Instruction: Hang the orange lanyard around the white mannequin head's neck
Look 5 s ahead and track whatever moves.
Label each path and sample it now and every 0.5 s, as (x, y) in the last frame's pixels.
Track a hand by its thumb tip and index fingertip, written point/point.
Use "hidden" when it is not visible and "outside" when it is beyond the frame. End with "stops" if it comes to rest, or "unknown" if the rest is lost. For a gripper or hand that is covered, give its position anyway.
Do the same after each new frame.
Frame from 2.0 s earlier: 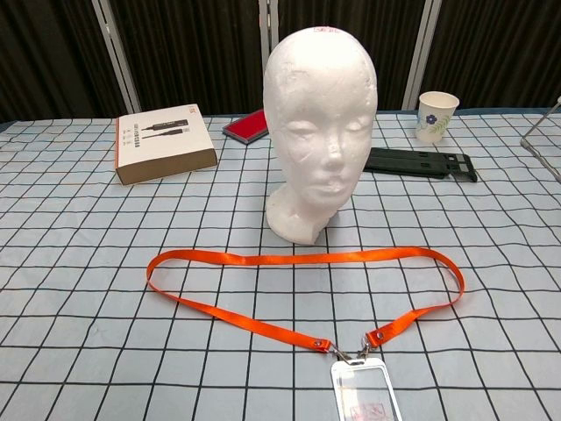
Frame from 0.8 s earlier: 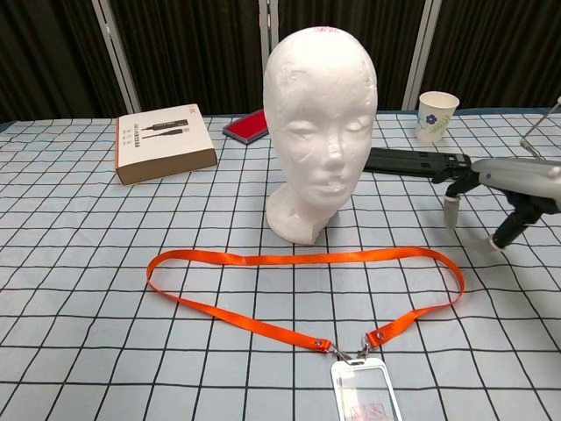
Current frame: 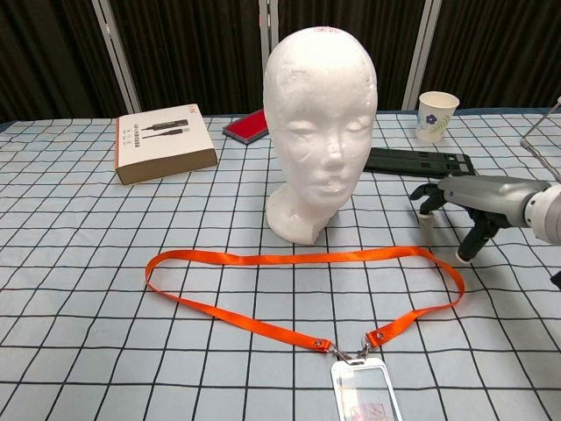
left robot hand: outside outside outside outside outside (84, 224)/(114, 185) (145, 249)/(167, 217) (173, 252)/(190, 236) (179, 254)/(193, 246) (183, 256)/(195, 251) (183, 252)/(190, 250)
right robot hand: (436, 253)/(427, 245) (426, 262)/(419, 251) (412, 250)/(404, 242) (407, 254)/(399, 244) (416, 250)/(410, 244) (420, 249)/(415, 244) (421, 249)/(417, 243) (422, 248)/(418, 242) (423, 249)/(419, 243) stops

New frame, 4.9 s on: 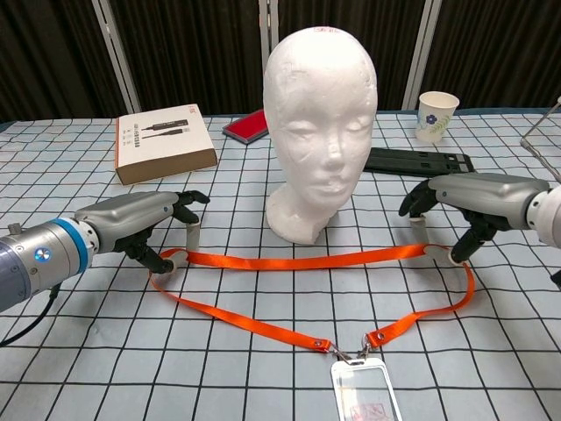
orange lanyard with clear badge holder: (321, 315) (321, 311) (314, 275) (308, 224) (300, 147) (296, 121) (295, 120) (302, 152) (310, 188) (316, 214) (316, 214)
left robot hand: (185, 254)/(192, 253) (174, 241)/(182, 240) (131, 182)/(141, 180) (130, 102)/(139, 93) (128, 46)/(137, 38) (121, 8)/(127, 2) (143, 25)/(149, 14) (165, 67)/(168, 30) (174, 91)/(176, 32) (132, 92)/(135, 15) (26, 111)/(32, 13)
right robot hand: (426, 249)/(422, 244) (431, 239)/(427, 234) (456, 181)/(450, 175) (441, 86)/(434, 78) (430, 19)/(426, 9) (435, 2)/(431, 1) (423, 19)/(422, 8) (416, 51)/(411, 32) (414, 72)/(406, 28) (451, 56)/(437, 7) (545, 64)/(492, 63)

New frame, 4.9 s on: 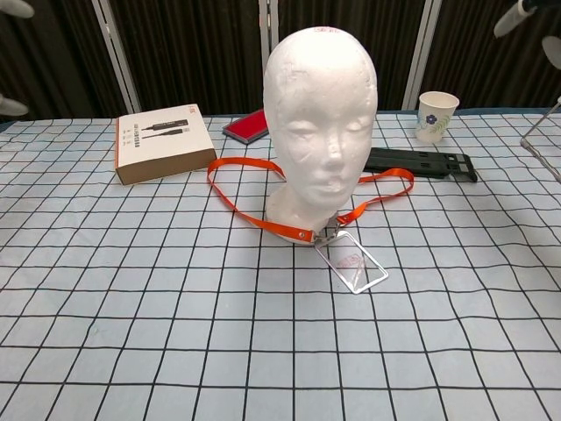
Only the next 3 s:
orange lanyard with clear badge holder: (316, 214) (316, 214) (316, 214) (316, 214) (317, 225) (322, 247) (329, 273)
right robot hand: (545, 40)/(497, 33) (542, 158)/(474, 182) (419, 224)/(366, 246) (404, 250)/(356, 269) (412, 278)/(360, 302) (427, 323)/(369, 352) (448, 365)/(380, 402)

